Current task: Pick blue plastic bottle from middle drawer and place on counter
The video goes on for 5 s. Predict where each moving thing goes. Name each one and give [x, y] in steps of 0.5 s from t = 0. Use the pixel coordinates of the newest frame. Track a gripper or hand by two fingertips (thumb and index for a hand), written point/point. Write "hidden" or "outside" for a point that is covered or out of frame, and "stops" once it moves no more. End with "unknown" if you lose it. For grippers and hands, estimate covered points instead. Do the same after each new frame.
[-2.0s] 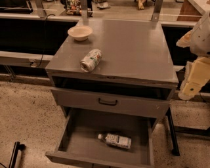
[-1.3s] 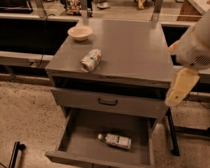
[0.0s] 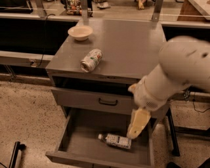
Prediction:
clear plastic bottle with blue label: [115, 141] [115, 141] [115, 141] [115, 141] [115, 141] [115, 141] [115, 141] [115, 141] [115, 141] [118, 132] [122, 123]
robot gripper with yellow fingers: [131, 136]/[129, 89] [124, 159]/[123, 114] [122, 162]/[122, 118] [120, 160]/[123, 121] [119, 157]/[124, 123] [117, 153]/[123, 121] [117, 152]/[122, 122] [115, 150]/[119, 128] [114, 146]/[116, 133] [118, 138]/[119, 124] [122, 130]/[123, 115]
human hand: outside outside outside [183, 33]/[192, 20] outside outside [183, 49]/[186, 50] outside outside outside outside

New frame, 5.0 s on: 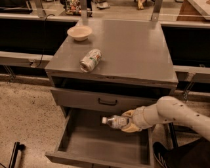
clear plastic bottle with blue label: [122, 123] [130, 117] [140, 110] [151, 99] [153, 83] [147, 71] [140, 59] [138, 60] [135, 61] [135, 64] [134, 66]
black wheeled stand: [184, 131] [184, 131] [184, 131] [184, 131] [184, 131] [184, 131] [184, 131] [184, 131] [184, 131] [183, 133] [188, 139]
robot gripper with yellow fingers: [122, 130]/[123, 115] [132, 124]/[129, 108] [142, 117]/[135, 101] [152, 107]/[146, 89] [154, 90]/[149, 73] [146, 77]/[144, 62] [139, 64]/[140, 50] [136, 64]/[137, 52] [134, 65]/[135, 53] [134, 67]/[135, 53] [137, 69]/[138, 49]

